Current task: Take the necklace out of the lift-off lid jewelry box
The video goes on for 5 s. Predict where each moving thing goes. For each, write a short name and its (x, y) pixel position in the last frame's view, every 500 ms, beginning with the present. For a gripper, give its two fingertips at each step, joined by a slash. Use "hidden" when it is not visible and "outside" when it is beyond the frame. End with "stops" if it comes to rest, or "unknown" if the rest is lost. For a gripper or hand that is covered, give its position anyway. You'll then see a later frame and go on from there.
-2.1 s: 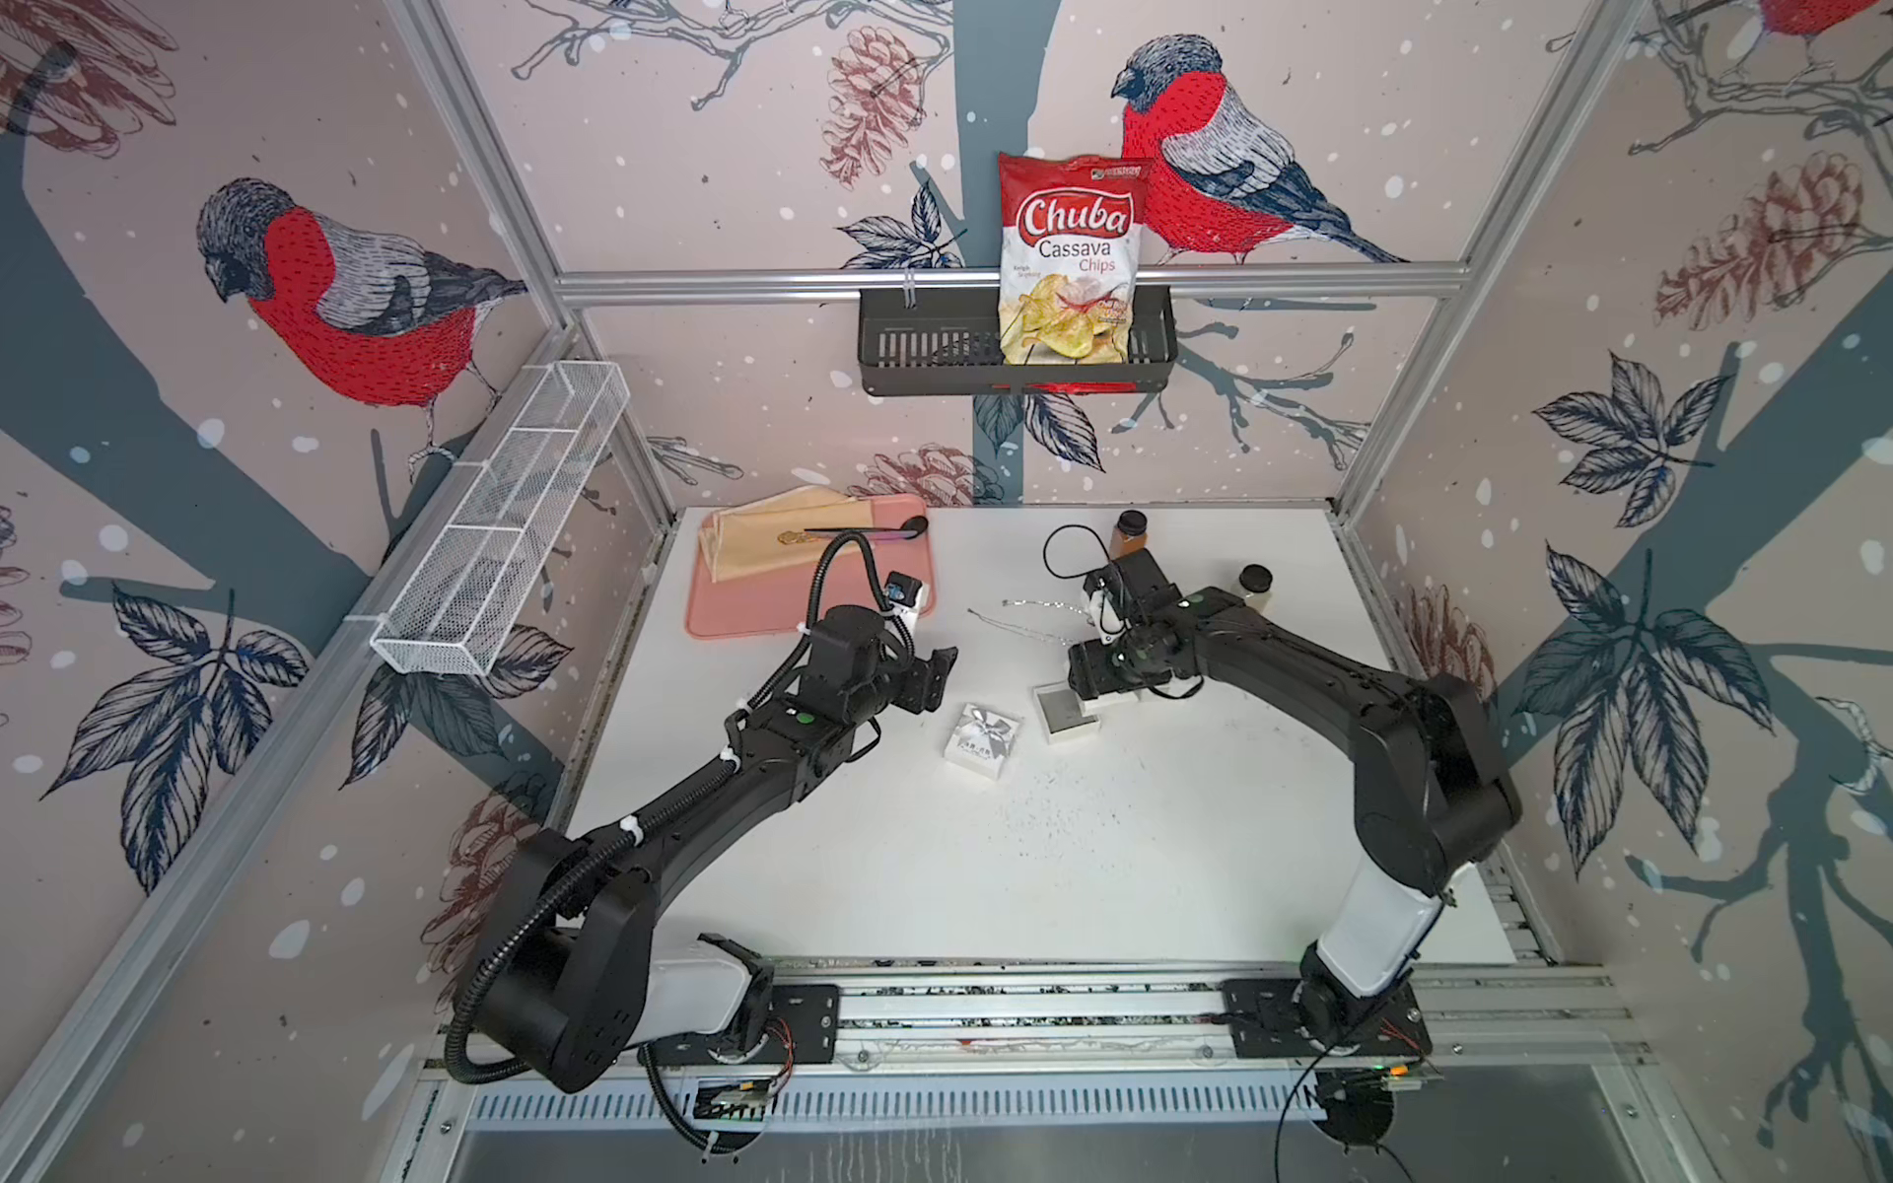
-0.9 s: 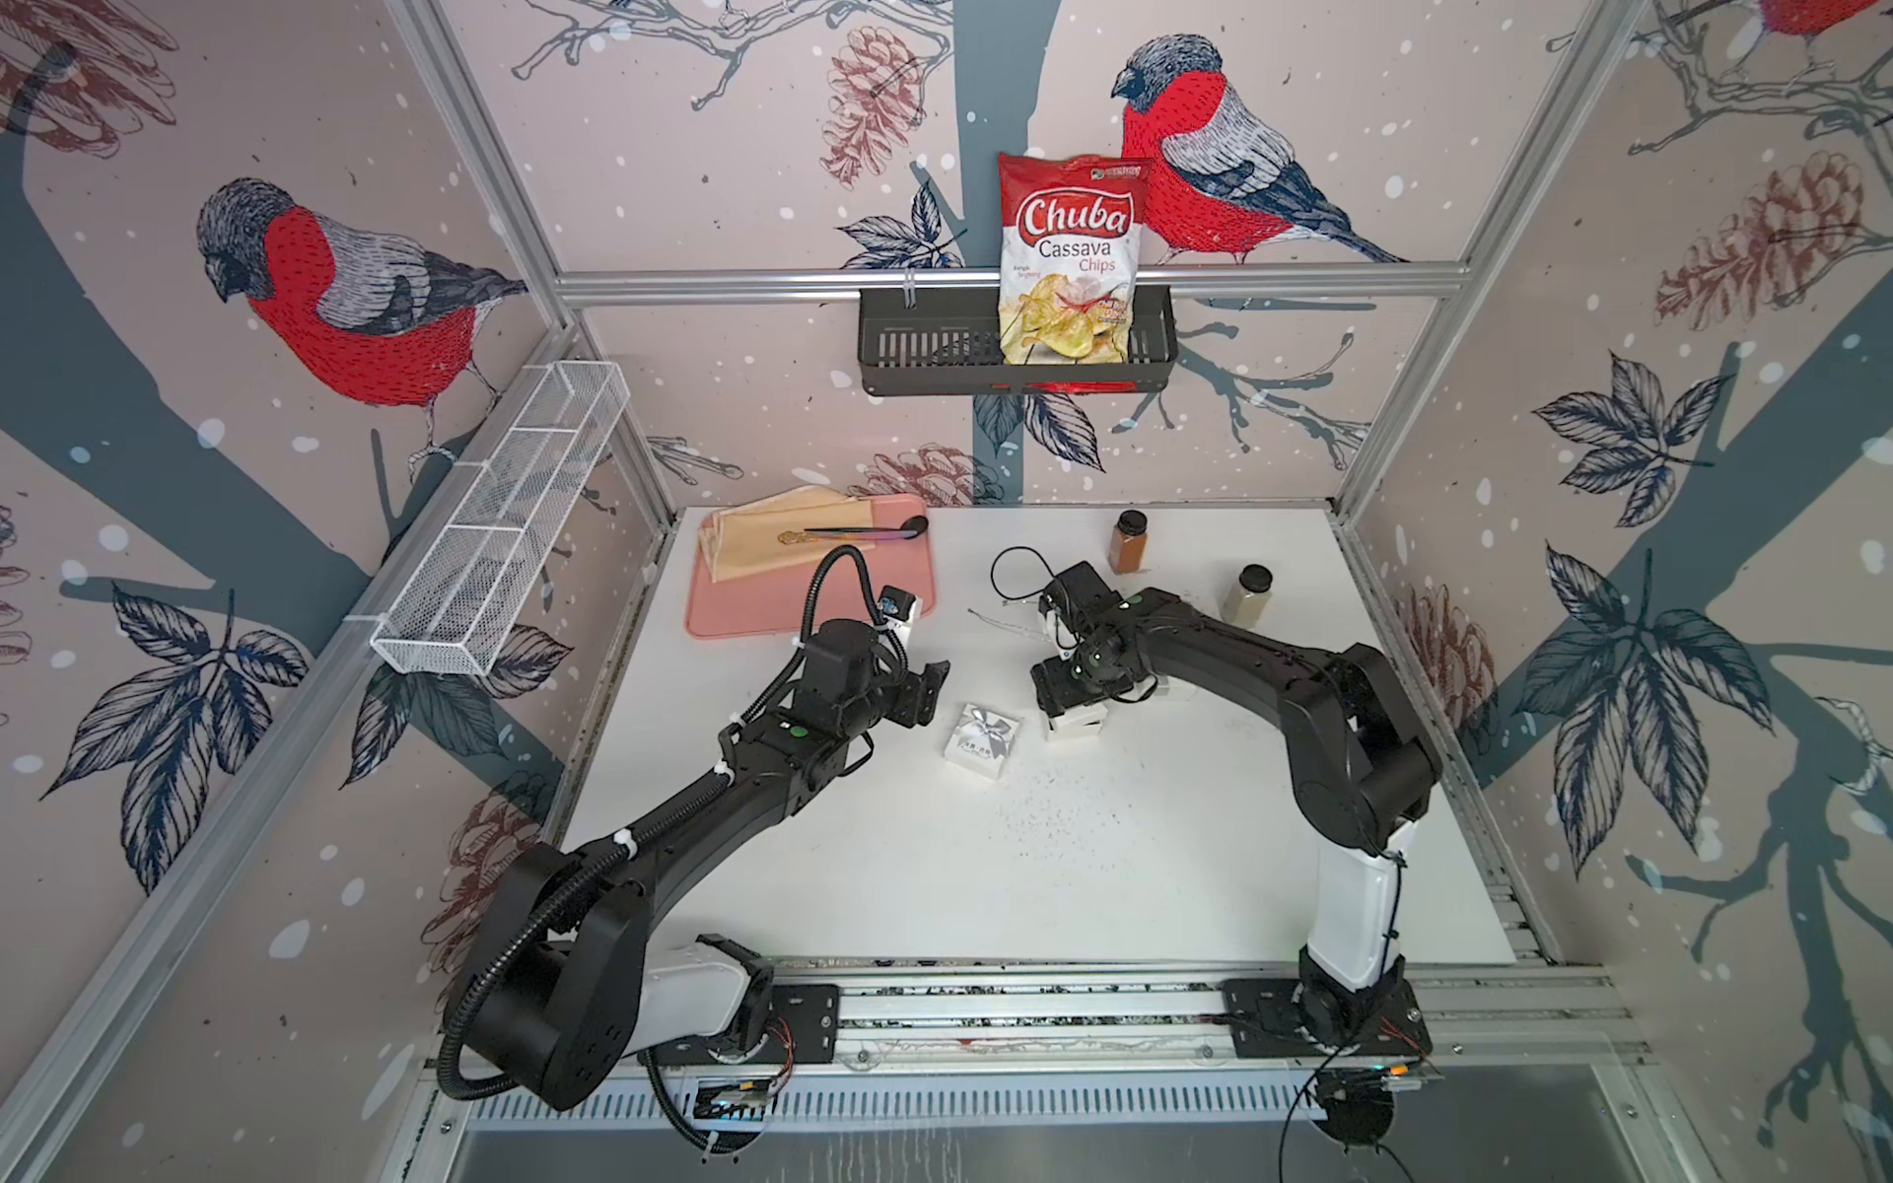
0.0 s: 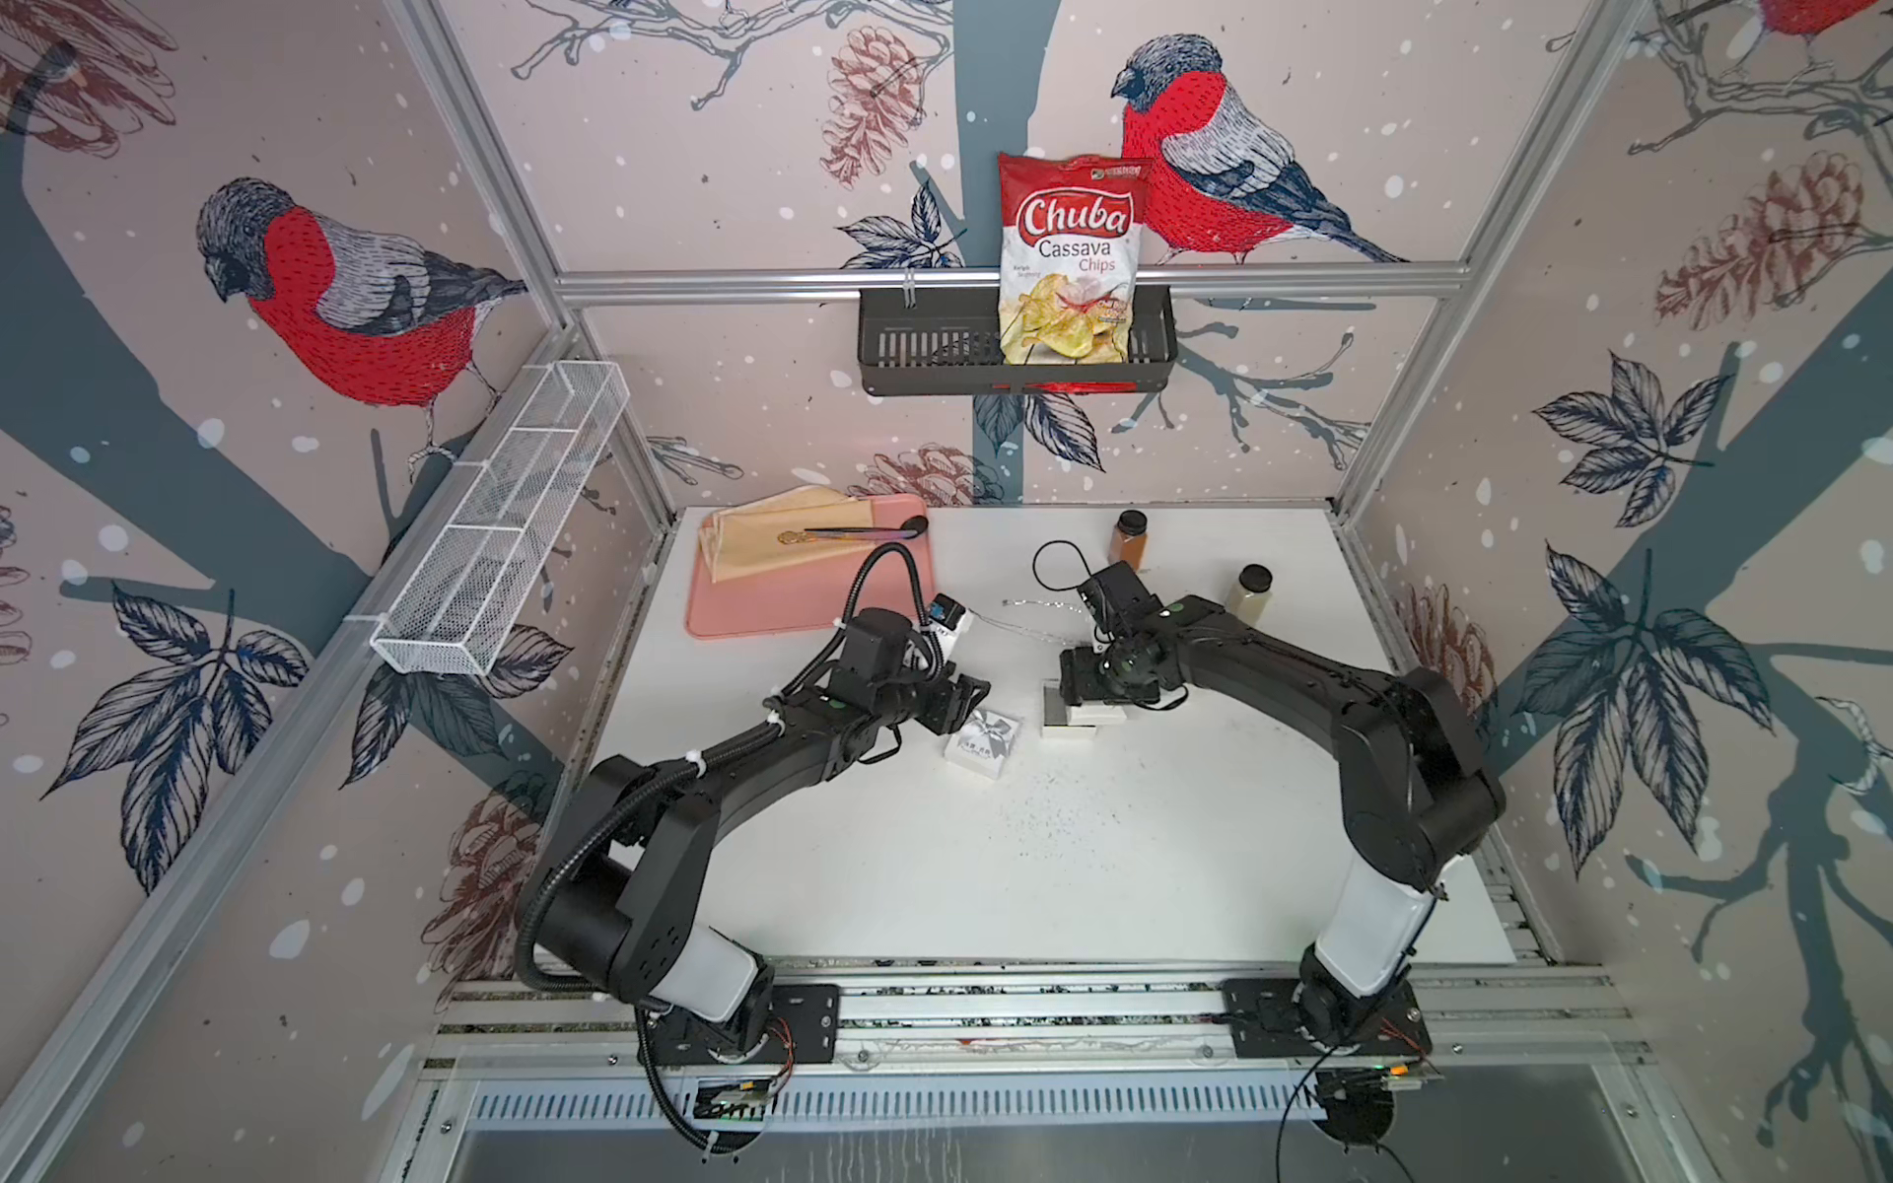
robot's left gripper: (956, 668)/(988, 688) (1023, 697)/(1039, 713) (1040, 725)/(1043, 728) (1037, 706)/(1039, 707) (1038, 712)/(1040, 713) (1043, 715)/(1044, 716) (1041, 713)/(1042, 714) (1037, 709)/(1038, 711) stops

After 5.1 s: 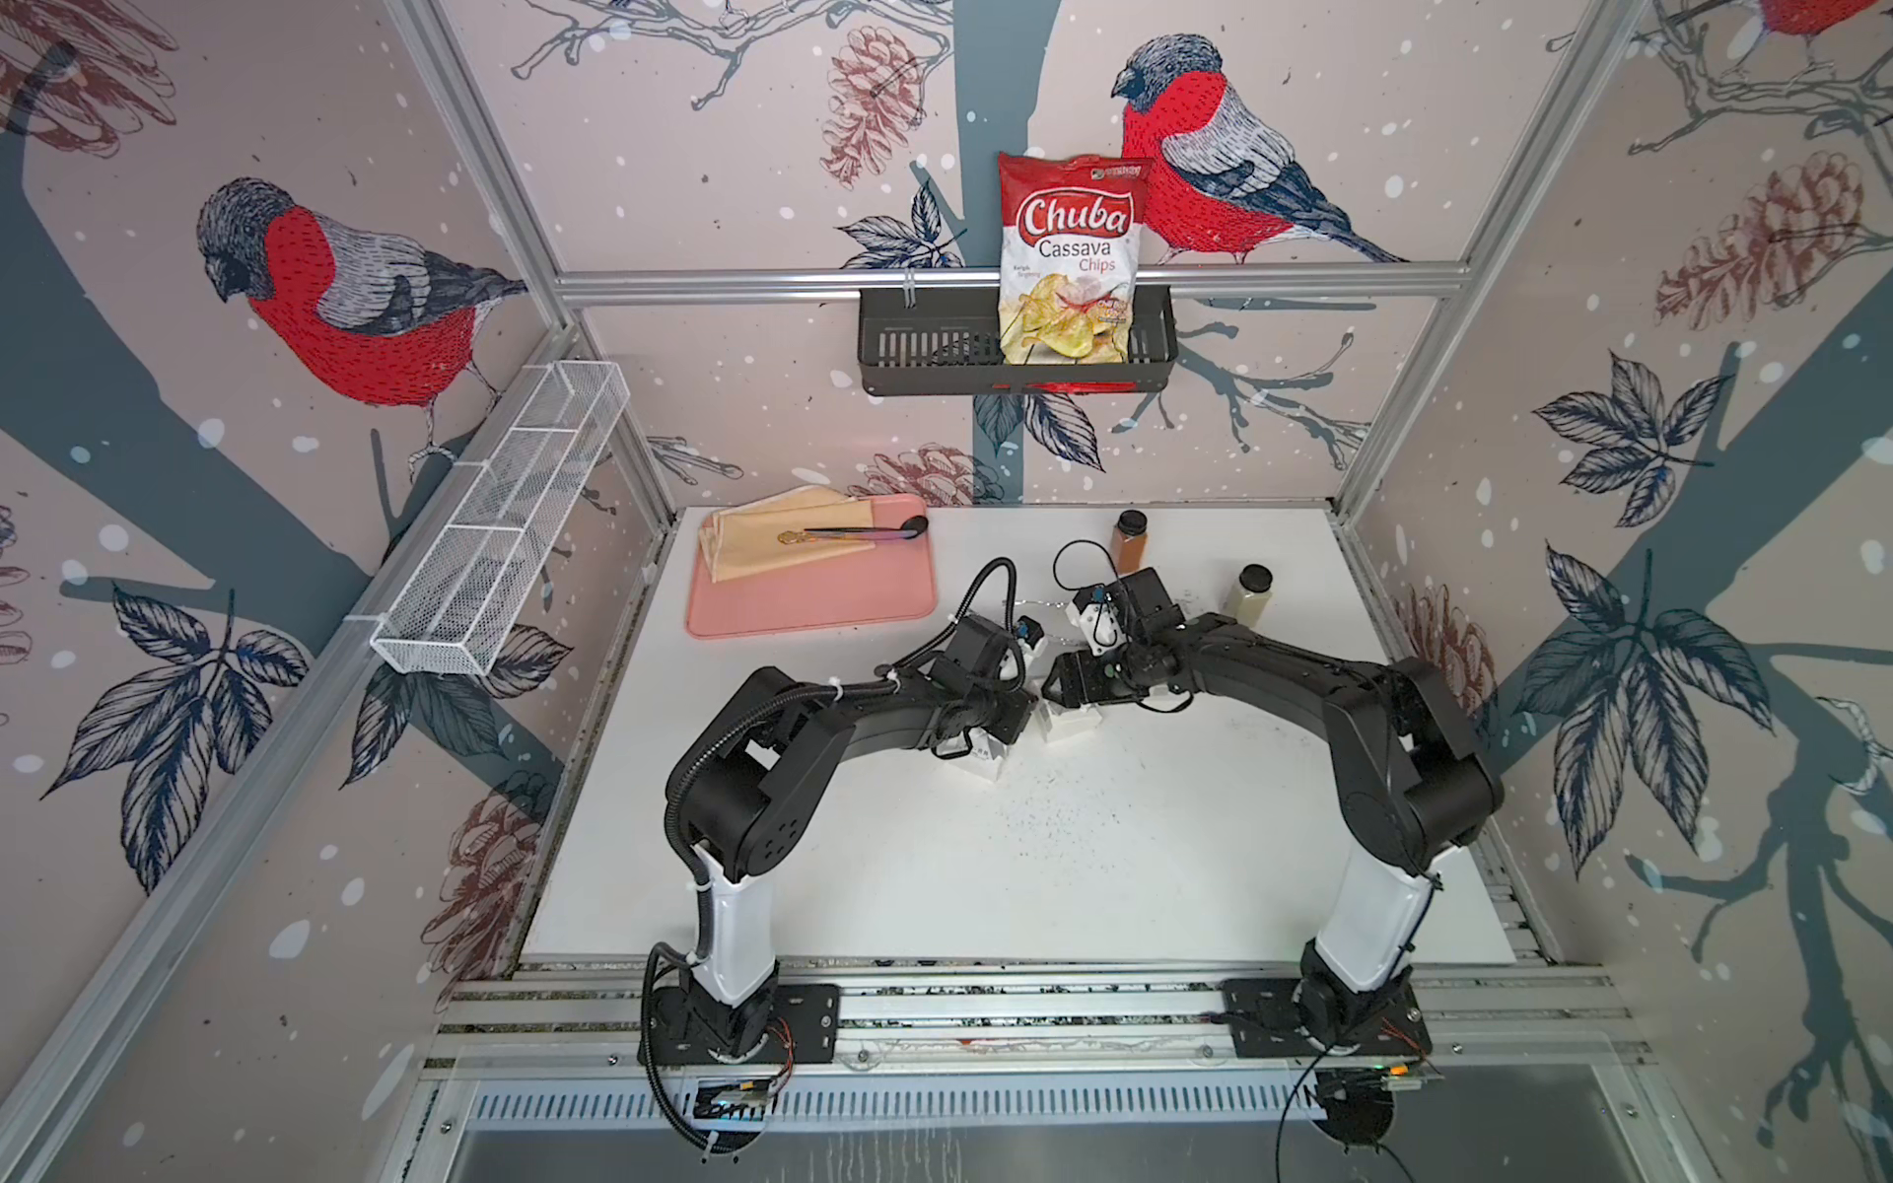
open white jewelry box with gray pad: (1065, 710) (1068, 710) (1069, 710) (1066, 710) (1065, 710) (1077, 709) (1115, 702) (1154, 689) (1156, 689) (1156, 689) hidden
white box lid with silver bow: (982, 736) (982, 736) (981, 737) (980, 739) (979, 739) (979, 739) (979, 739) (979, 739) (980, 740) (991, 744) (1033, 759)
white jewelry box base: (982, 745) (982, 745) (981, 746) (980, 748) (979, 748) (979, 748) (979, 748) (979, 748) (980, 749) (991, 753) (1033, 768)
robot's left gripper: (1027, 704)/(1028, 705) (1031, 704)/(1033, 705) (1031, 706)/(1033, 707) (1020, 660)/(1022, 661) (952, 636)/(966, 643) (904, 642)/(930, 650) (904, 644)/(930, 652) (902, 643)/(935, 653) (905, 713)/(933, 722) (933, 734)/(956, 742) (996, 738)/(1017, 746)
robot's right gripper: (1044, 692)/(1084, 689) (1050, 694)/(1083, 692) (1049, 699)/(1083, 696) (1051, 697)/(1090, 692) (1024, 685)/(1075, 670) (1031, 713)/(1088, 695) (1094, 708)/(1145, 700) (1125, 693)/(1183, 687) (1090, 688)/(1145, 677) (1066, 714)/(1114, 703) (1055, 726)/(1104, 720)

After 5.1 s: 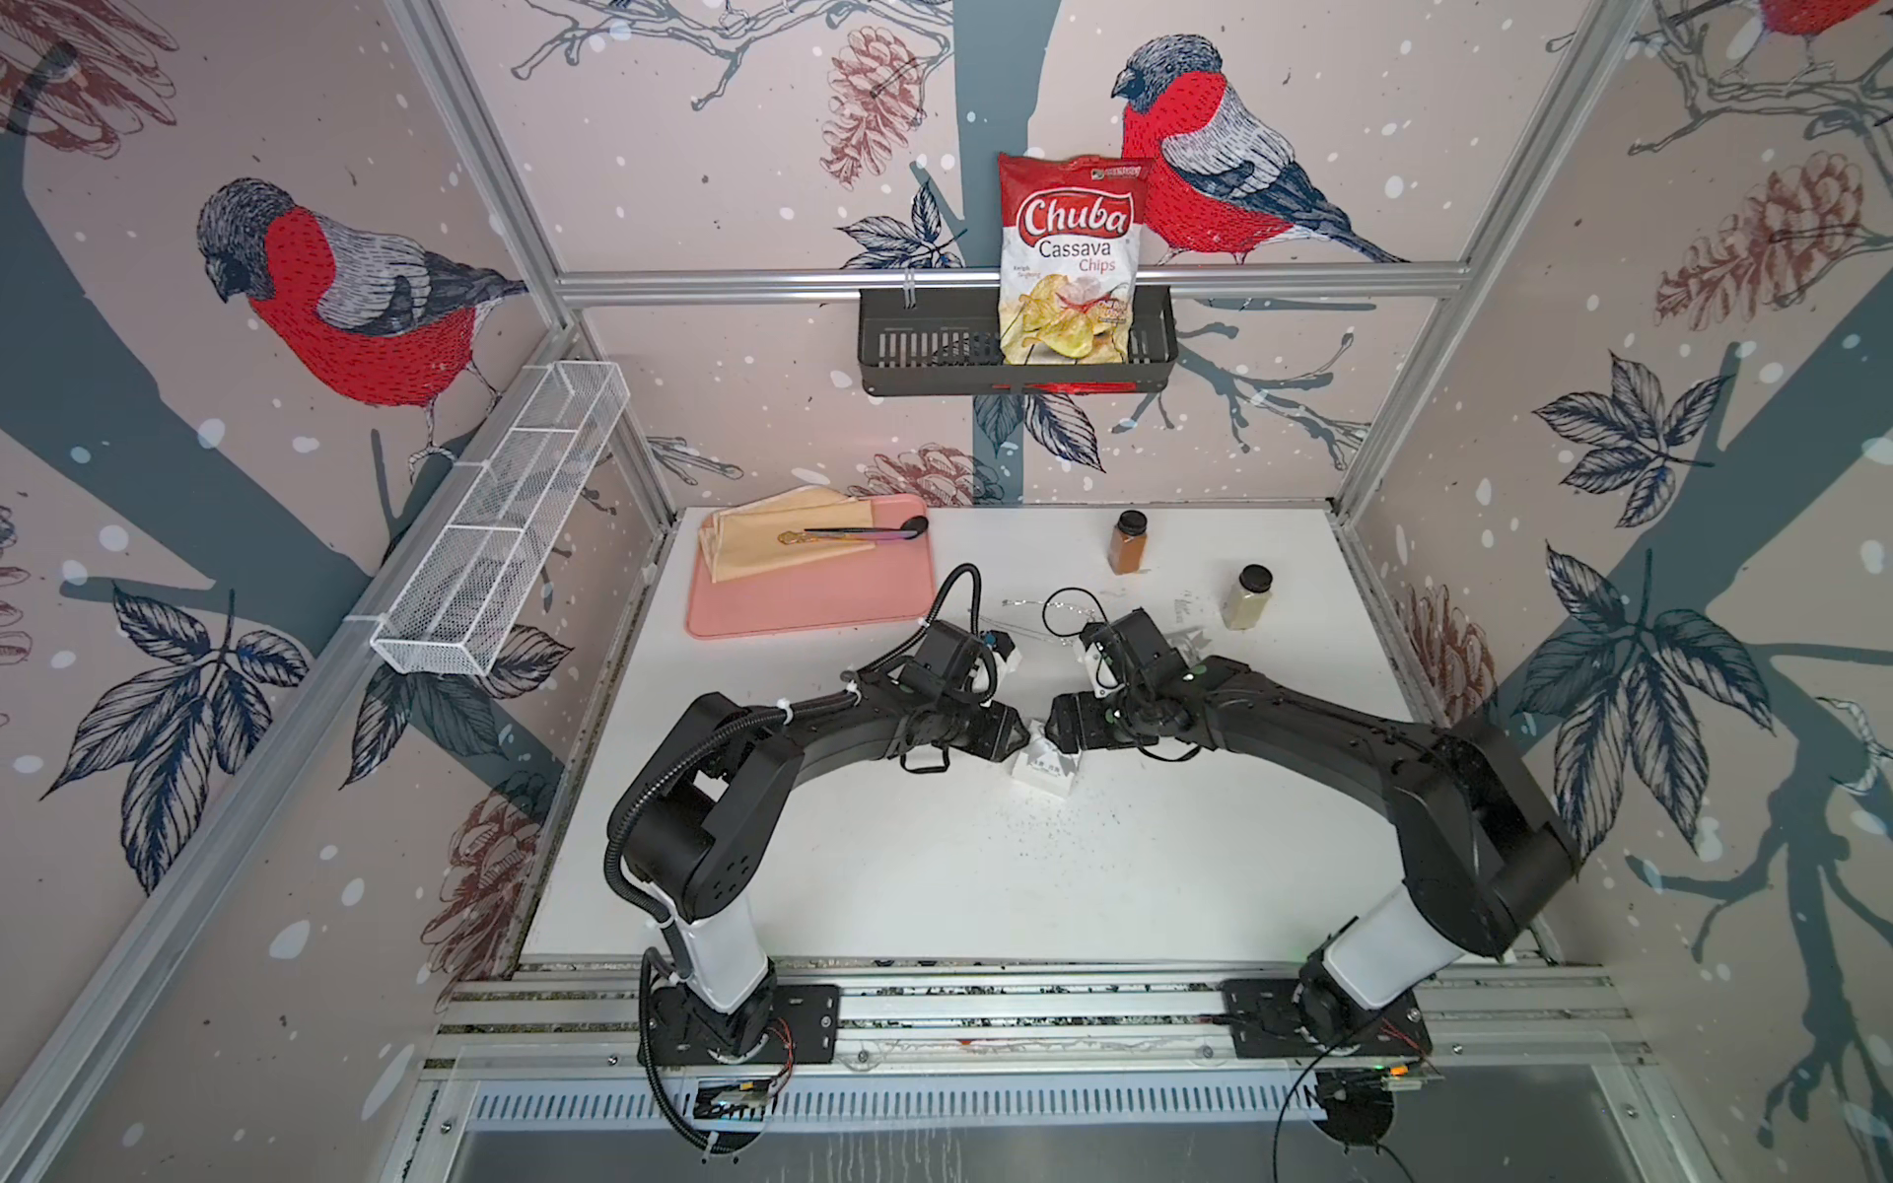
white box lid with silver bow: (1044, 763) (1042, 760) (1040, 757) (1038, 754) (1038, 754) (1068, 665) (1078, 623) (1074, 629) (1072, 633) (1080, 631) (1102, 631)
white jewelry box base: (1044, 772) (1042, 769) (1040, 766) (1038, 763) (1038, 763) (1059, 668) (1070, 625) (1065, 631) (1063, 635) (1062, 631) (1049, 623)
robot's left gripper: (1005, 732)/(1026, 739) (926, 644)/(950, 649) (911, 664)/(935, 669) (911, 661)/(935, 666) (914, 665)/(938, 670) (957, 641)/(986, 655) (1031, 619)/(1041, 651) (1049, 615)/(1052, 647) (1055, 620)/(1054, 647) (1055, 623)/(1054, 646) (1038, 610)/(1039, 637)
robot's right gripper: (1047, 732)/(1099, 727) (1019, 761)/(1079, 761) (990, 746)/(1049, 733) (1003, 756)/(1058, 737) (1007, 752)/(1056, 734) (1055, 668)/(1096, 665) (1068, 614)/(1085, 601) (1065, 626)/(1072, 607) (1060, 630)/(1064, 610) (1071, 630)/(1074, 610) (1099, 618)/(1111, 601)

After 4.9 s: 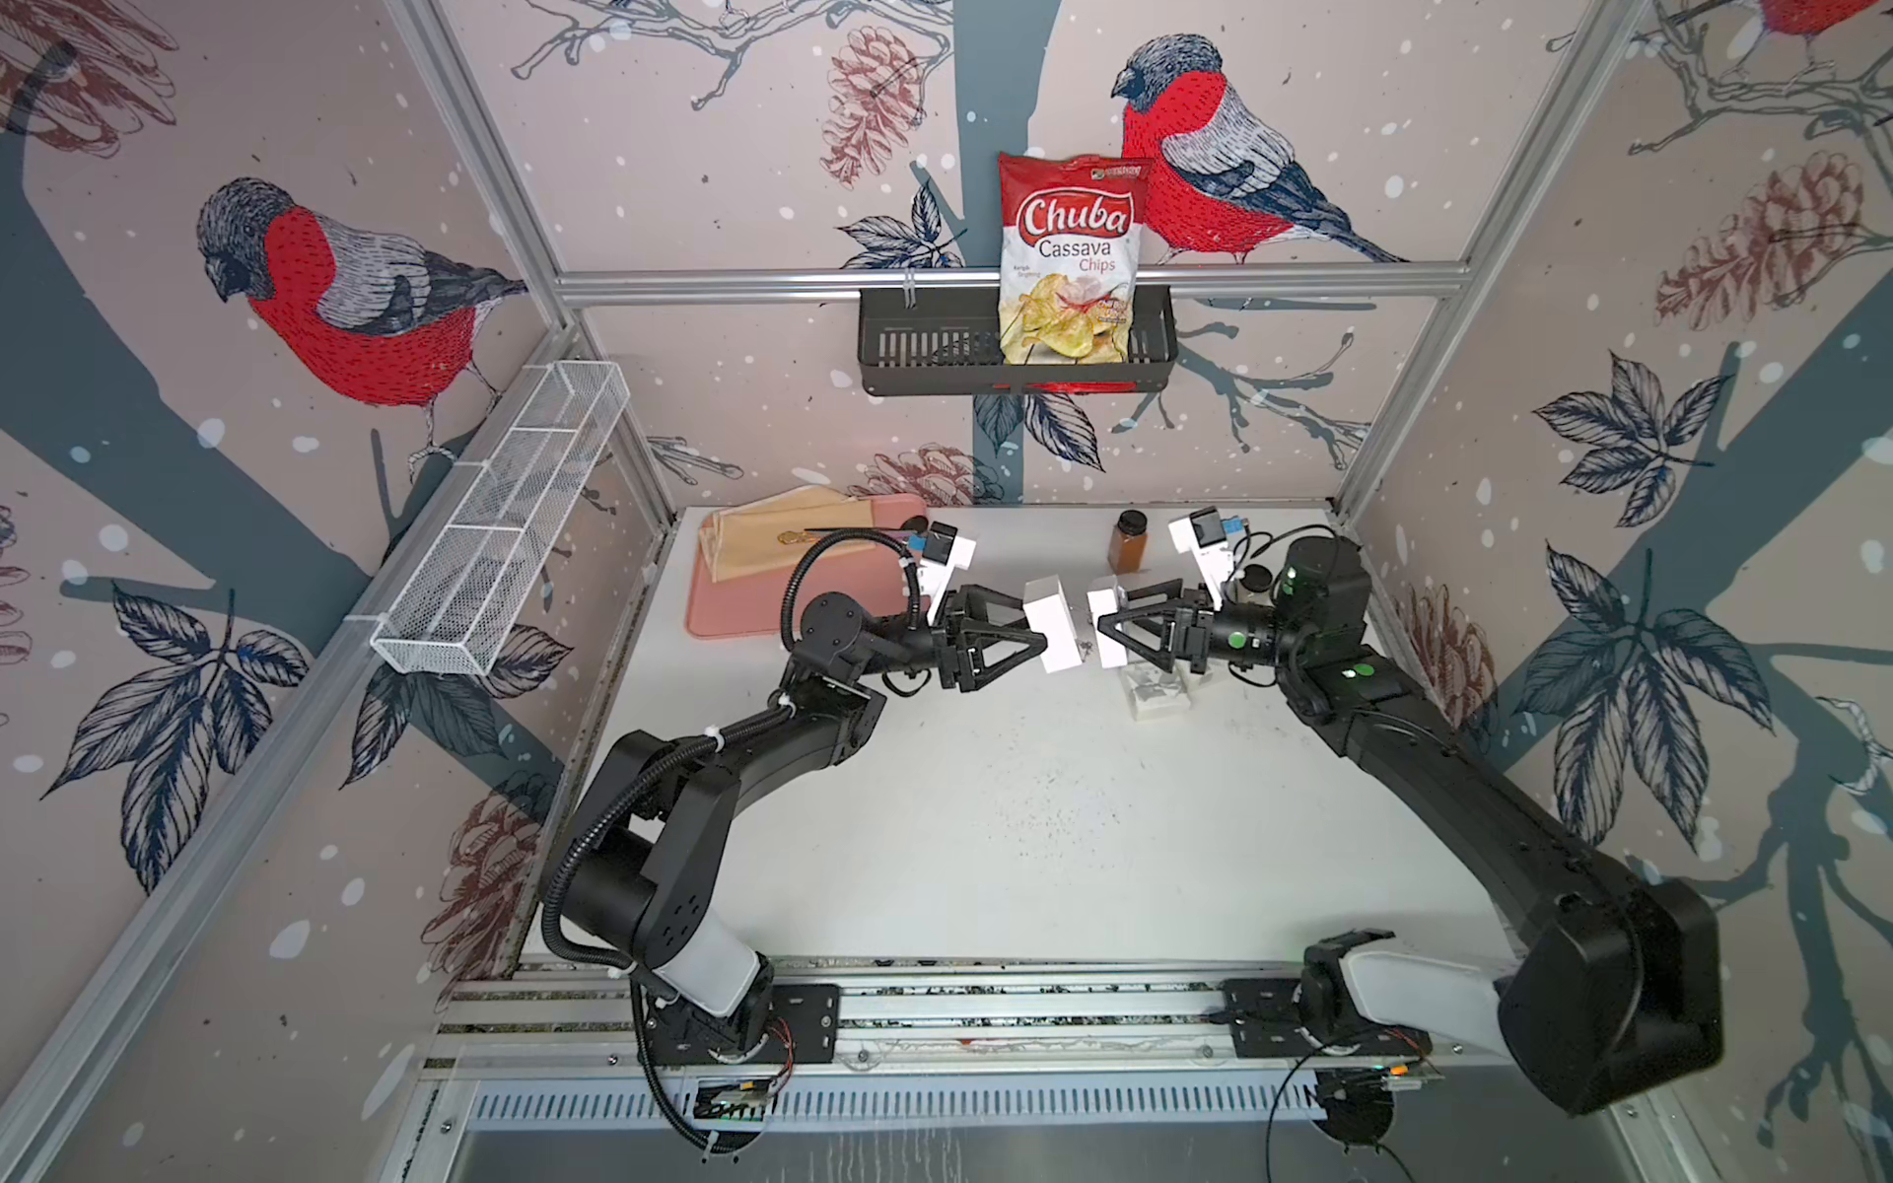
white box lid with silver bow: (1106, 624) (1083, 662) (1075, 704) (1085, 719) stops
white jewelry box base: (1053, 624) (1038, 621) (1037, 622) (1036, 632) (1043, 648) (1053, 654) (1053, 658) (1054, 651) (1042, 671) (1012, 742) (1014, 759)
gray foam necklace insert: hidden hidden hidden hidden hidden hidden hidden hidden (1053, 670) (1014, 739) (1014, 757)
robot's left gripper: (1043, 613)/(1043, 640) (1027, 604)/(1029, 632) (1024, 605)/(1027, 635) (1026, 615)/(1026, 648) (1040, 631)/(1034, 671) (1049, 635)/(1043, 677) (1050, 640)/(1044, 683) (1048, 628)/(1045, 675) (947, 582)/(984, 608) (872, 596)/(927, 608) (859, 610)/(916, 619)
robot's right gripper: (1099, 622)/(1106, 604) (1067, 663)/(1103, 660) (1059, 709)/(1107, 704) (1084, 665)/(1120, 663) (1095, 614)/(1098, 598) (1076, 629)/(1077, 619) (1068, 634)/(1068, 633) (1071, 627)/(1071, 626) (1064, 637)/(1064, 637) (1032, 727)/(1033, 727) (1026, 748)/(1042, 738)

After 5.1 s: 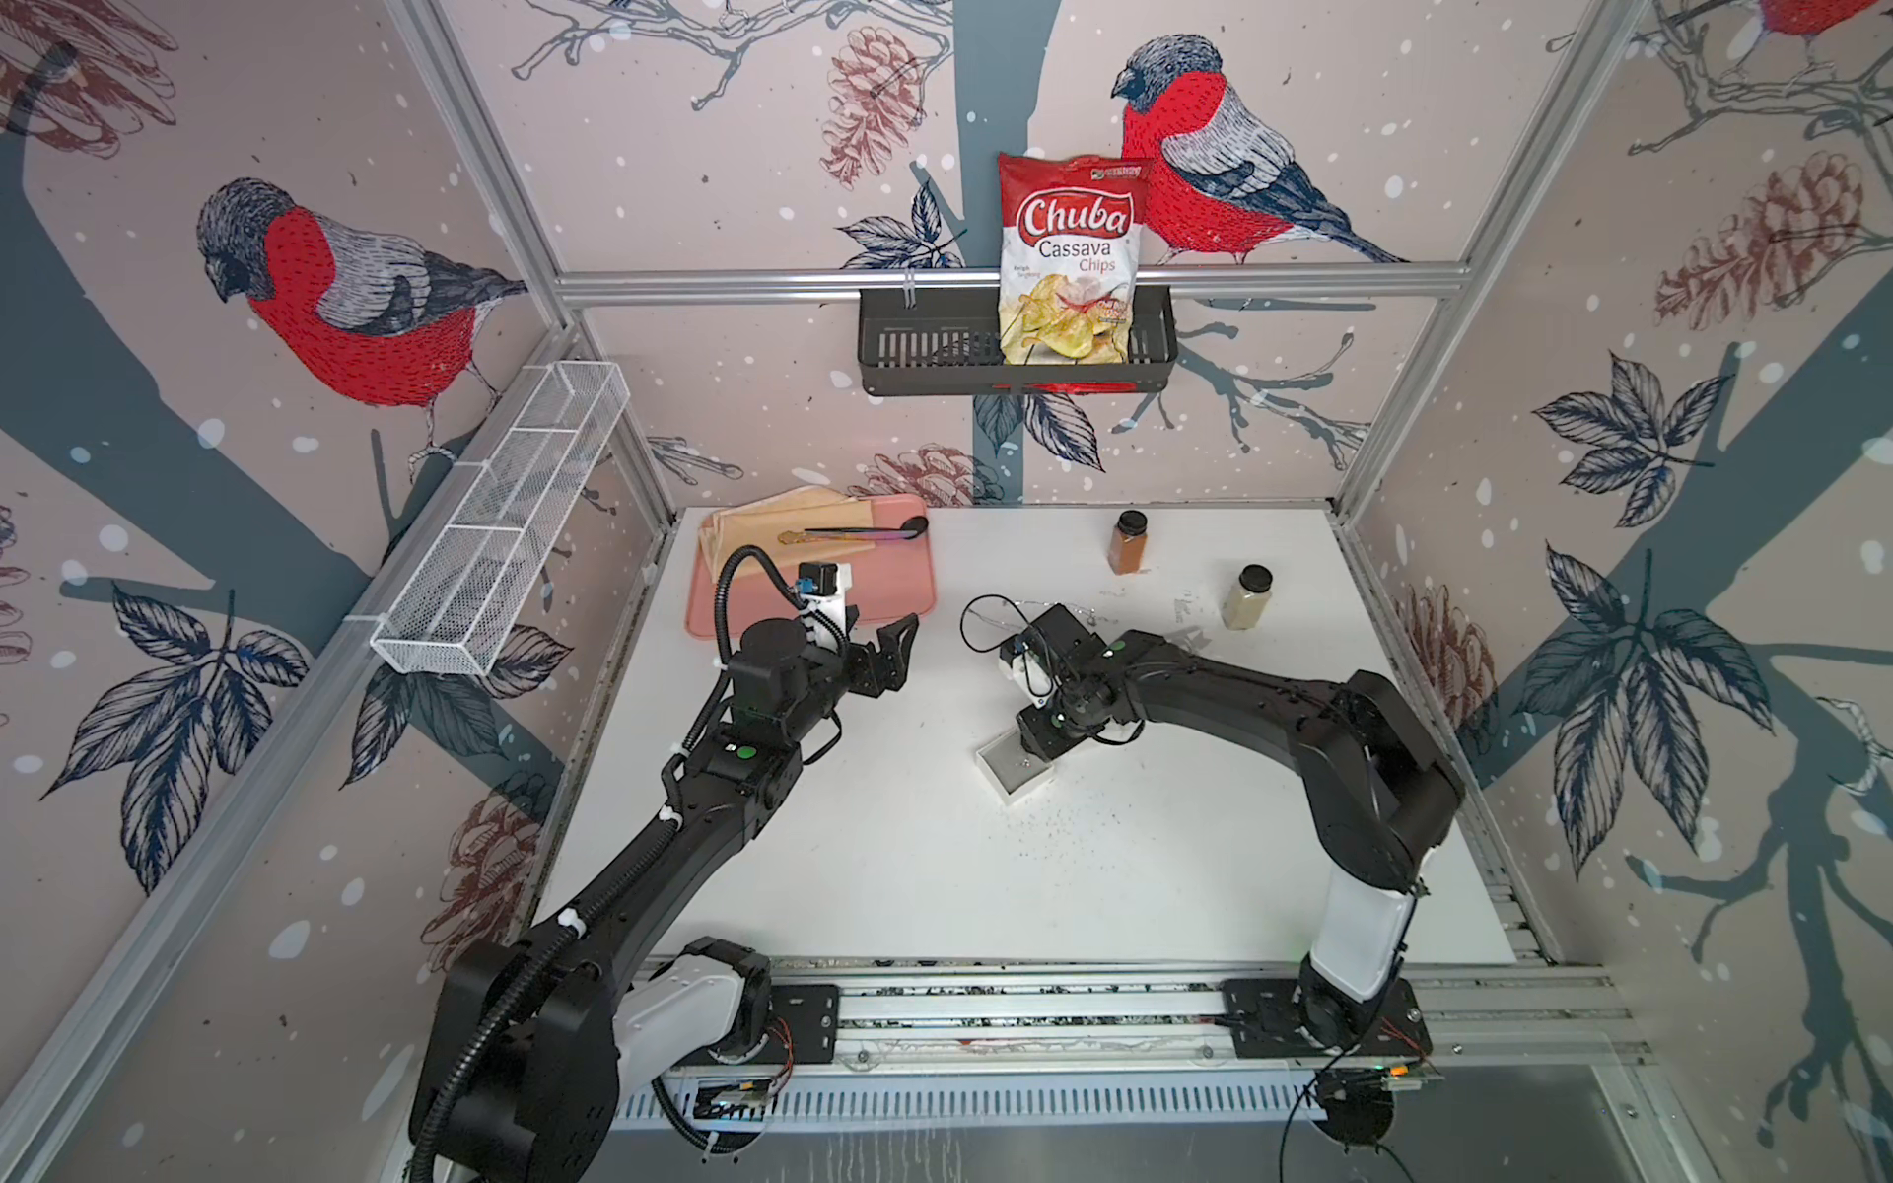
gray foam necklace insert: (1014, 760) (1014, 760) (1017, 760) (1021, 750) (1023, 727) (1023, 677) (1020, 636) (1012, 636) stops
thin silver necklace: (1014, 760) (1014, 760) hidden hidden hidden (1023, 681) (1020, 642) stops
robot's left gripper: (858, 609)/(914, 619) (857, 610)/(913, 620) (855, 612)/(911, 622) (872, 622)/(922, 634) (912, 646)/(950, 663) (955, 638)/(986, 657) (973, 628)/(1000, 645) (982, 625)/(1000, 636) (992, 629)/(995, 631) stops
robot's right gripper: (1024, 746)/(1043, 734) (1005, 768)/(1028, 750) (1004, 771)/(1029, 753) (1018, 760)/(1024, 756) (1015, 731)/(1018, 729) (1021, 681)/(1024, 679) (1016, 629)/(1021, 626) (1007, 635)/(1011, 632) (1001, 639)/(1007, 635) (1027, 642)/(1042, 632) (1024, 664)/(1033, 652)

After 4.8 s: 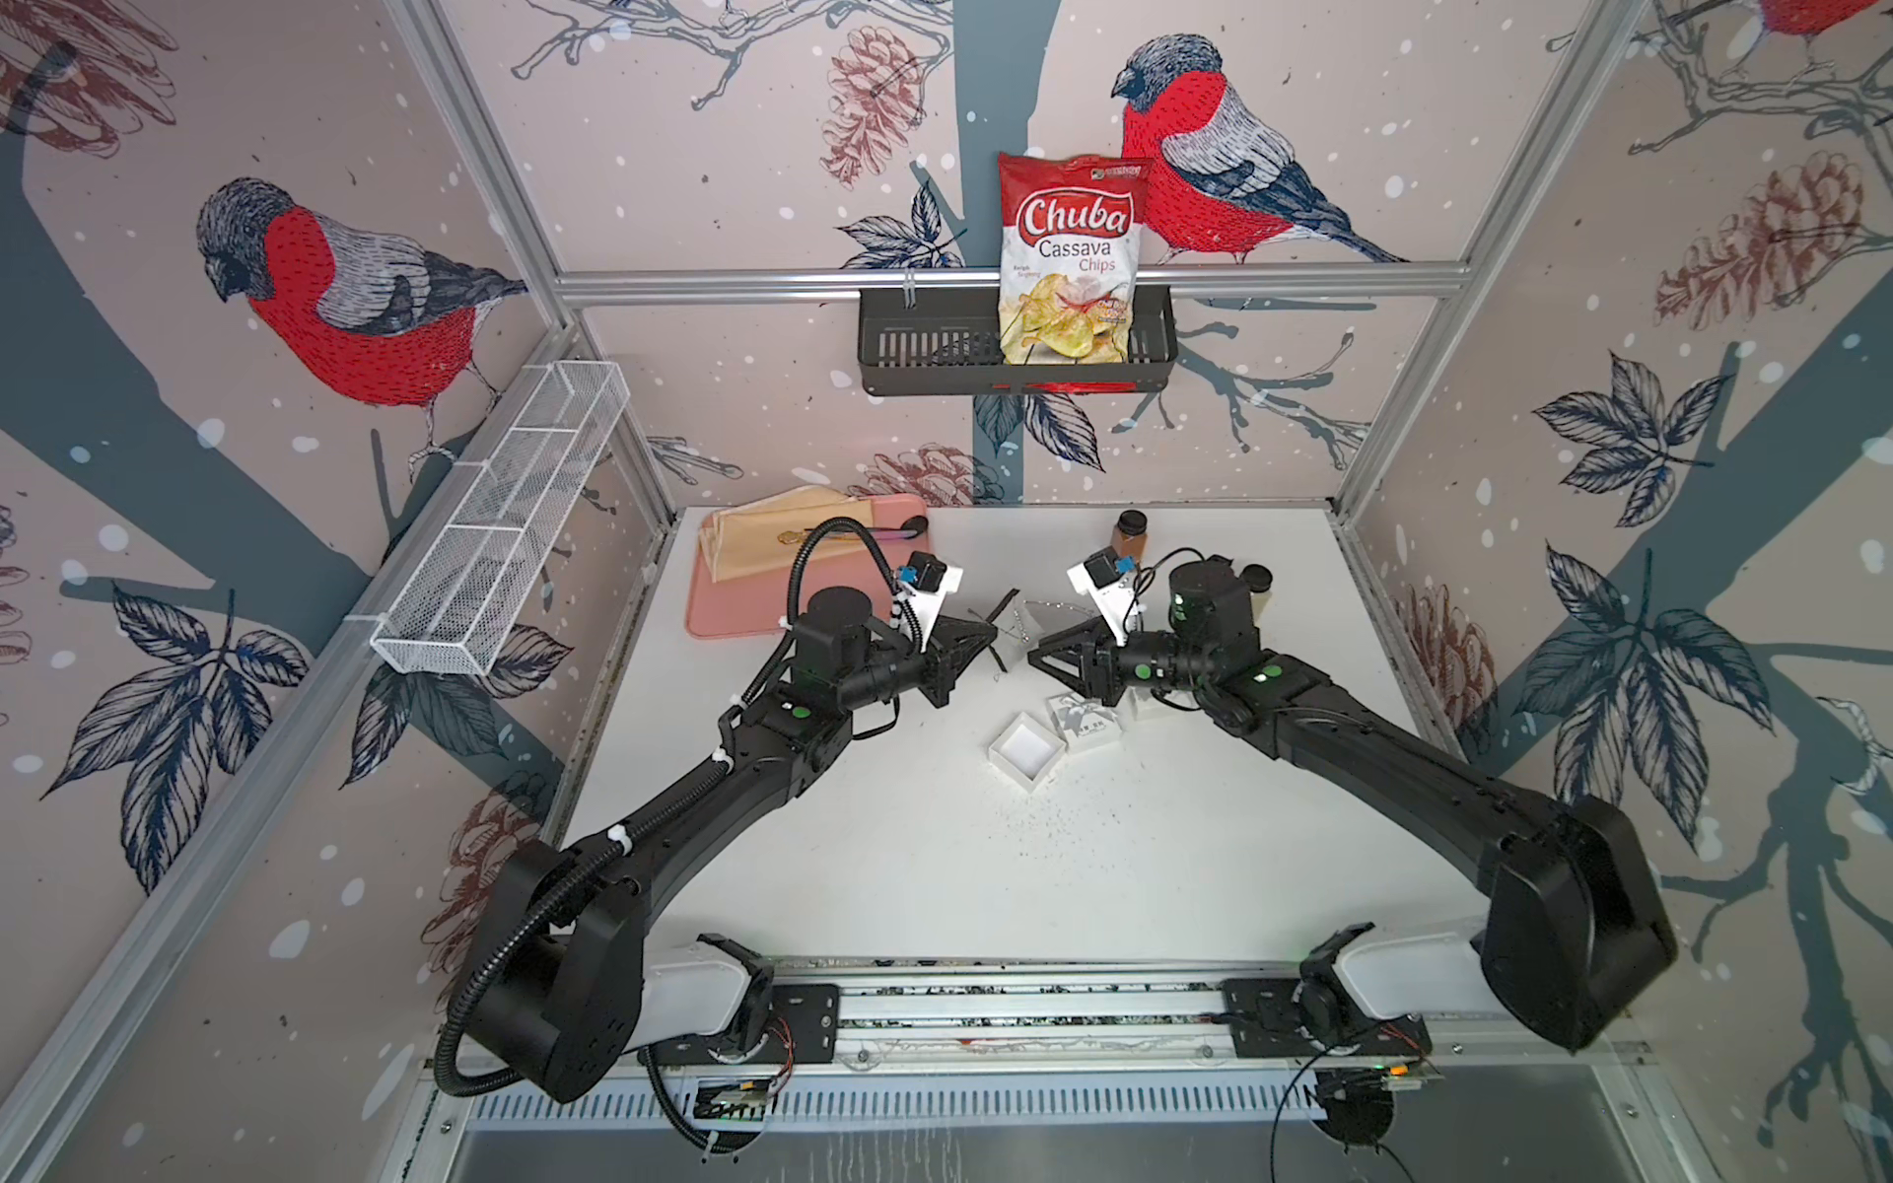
gray foam necklace insert: (1000, 630) (1009, 639) (1027, 654) (1036, 664) (1038, 664) (1039, 648) (1041, 632) (1041, 627) (1041, 632) (1037, 652) (1032, 673)
thin silver necklace: (1006, 636) (1014, 642) (1029, 656) (1036, 664) (1038, 668) hidden hidden hidden hidden hidden hidden
robot's left gripper: (994, 630)/(995, 632) (1002, 641)/(1003, 643) (1011, 653)/(1012, 656) (1017, 664)/(1018, 667) (1018, 669)/(1018, 671) (1011, 649)/(1020, 674) (1025, 638)/(1044, 665) (1042, 630)/(1059, 653) (1050, 641)/(1055, 649) (1039, 634)/(1040, 636) (1009, 619)/(1011, 621)
robot's right gripper: (1030, 657)/(1039, 646) (1027, 662)/(1035, 650) (1060, 673)/(1065, 658) (1061, 686)/(1062, 670) (1061, 684)/(1063, 668) (1066, 675)/(1066, 675) (1072, 632)/(1072, 632) (1062, 640)/(1062, 640) stops

